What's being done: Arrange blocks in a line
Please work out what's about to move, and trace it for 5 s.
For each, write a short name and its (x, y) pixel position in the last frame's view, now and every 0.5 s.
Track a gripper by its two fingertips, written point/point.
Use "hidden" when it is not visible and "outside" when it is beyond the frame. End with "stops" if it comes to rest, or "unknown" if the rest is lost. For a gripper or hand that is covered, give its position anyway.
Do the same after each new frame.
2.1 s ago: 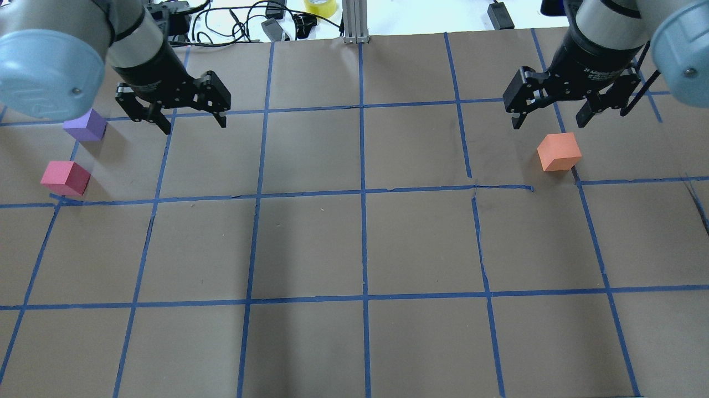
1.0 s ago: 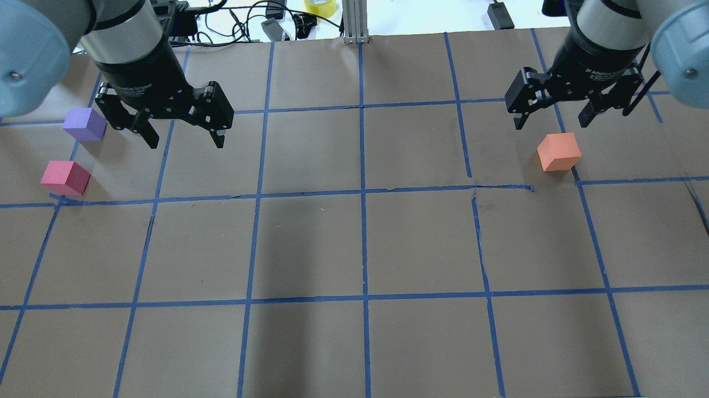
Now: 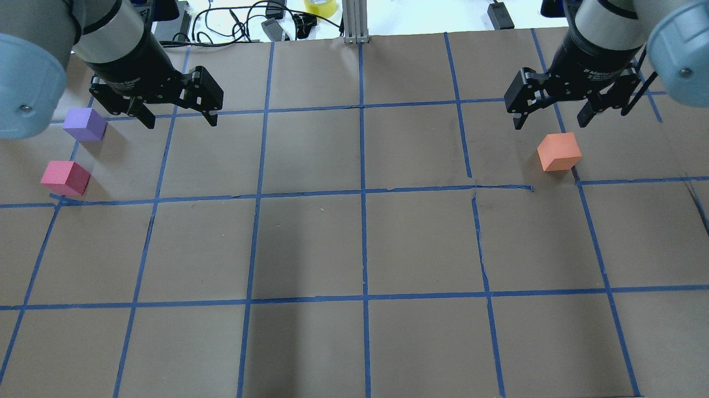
orange block: (559, 153) (559, 153) (559, 153) (559, 153) (559, 153) (559, 153) (561, 153) (561, 146) (528, 134) (445, 129) (382, 142)
robot's right gripper: (519, 124)/(579, 122) (560, 126)/(620, 125) (577, 120)/(630, 118) (565, 118)/(610, 113) (553, 127)/(593, 120) (548, 142)/(584, 134) (547, 152)/(581, 145) (553, 149)/(575, 145) (513, 132)/(538, 130) (430, 126)/(455, 126) (369, 137)/(392, 138)

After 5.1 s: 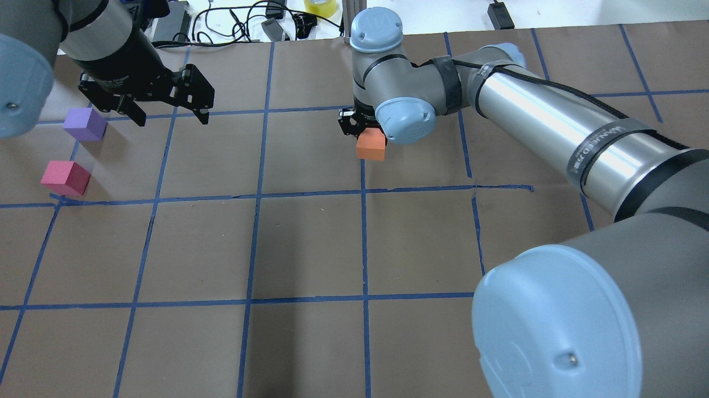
orange block: (372, 144) (349, 156) (339, 159) stops
robot's left gripper: (148, 123)/(205, 120) (147, 123)/(204, 121) (151, 124)/(207, 121) (154, 126)/(210, 124) (206, 150)/(252, 146) (236, 154)/(276, 151) (305, 141)/(345, 139) (311, 144)/(349, 149) (313, 146)/(350, 152) (314, 137)/(352, 142) (316, 144)/(353, 148)
robot's right gripper: (363, 140)/(386, 141) (337, 156)/(359, 158) (323, 150)/(356, 153) (326, 134)/(365, 138) (362, 103)/(408, 109) (429, 86)/(481, 88) (469, 104)/(522, 104) (474, 116)/(527, 116) (480, 126)/(535, 125) (483, 131)/(539, 131) (484, 135)/(540, 135)

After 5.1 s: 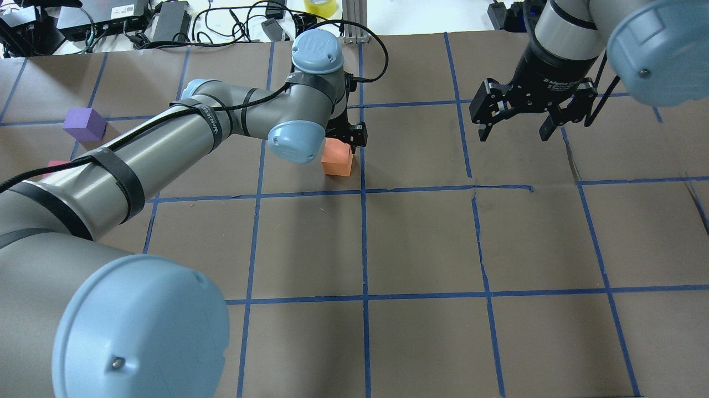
orange block: (338, 157) (338, 157) (336, 158) (314, 140) (284, 122) (211, 114) (143, 115) (87, 119) (66, 126) (62, 134) (64, 139)
robot's left gripper: (317, 145)/(353, 150) (321, 153)/(357, 158) (324, 155)/(354, 160) (327, 150)/(347, 153) (279, 120)/(299, 121) (208, 110)/(229, 112) (133, 111)/(153, 116) (79, 115)/(100, 119) (61, 121)/(81, 124) (56, 132)/(77, 134) (59, 137)/(79, 138)

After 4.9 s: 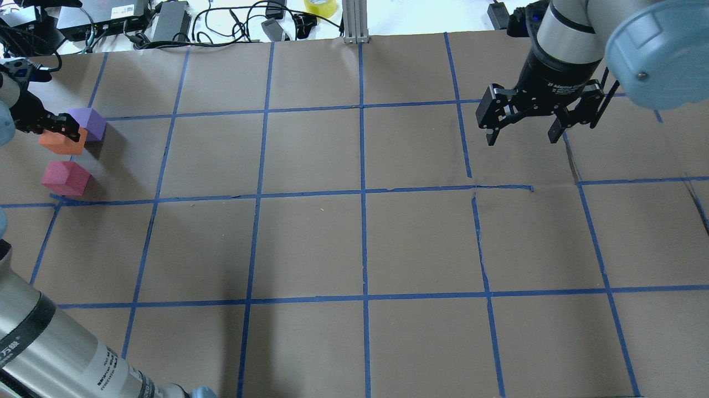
orange block: (63, 138) (69, 144) (75, 151) stops
robot's left gripper: (58, 136)/(78, 137) (65, 143)/(84, 143) (71, 149)/(90, 149) (73, 151)/(91, 152) (72, 153)/(90, 153) (70, 156)/(93, 156) (57, 152)/(92, 153) (37, 137)/(74, 139) (7, 120)/(49, 122) outside/(14, 122) outside/(48, 125)
robot's right gripper: (492, 140)/(549, 139) (493, 140)/(549, 138) (496, 138)/(553, 135) (501, 130)/(560, 126) (502, 126)/(563, 123) (504, 126)/(565, 122) stops

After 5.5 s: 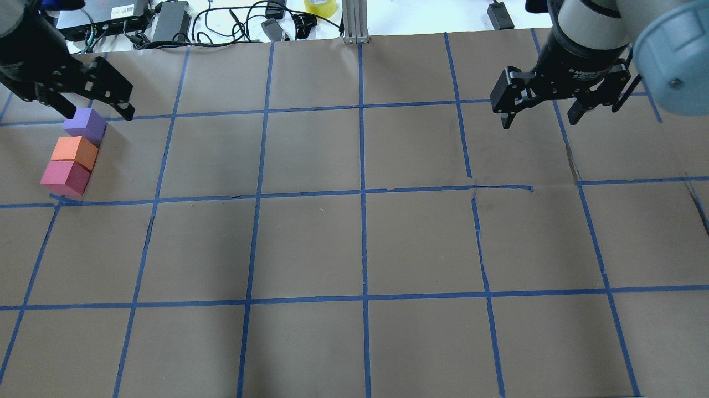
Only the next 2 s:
robot's left gripper: (79, 116)/(133, 117) (159, 126)/(214, 122) (185, 126)/(240, 125) (181, 118)/(236, 119) (174, 118)/(231, 119)

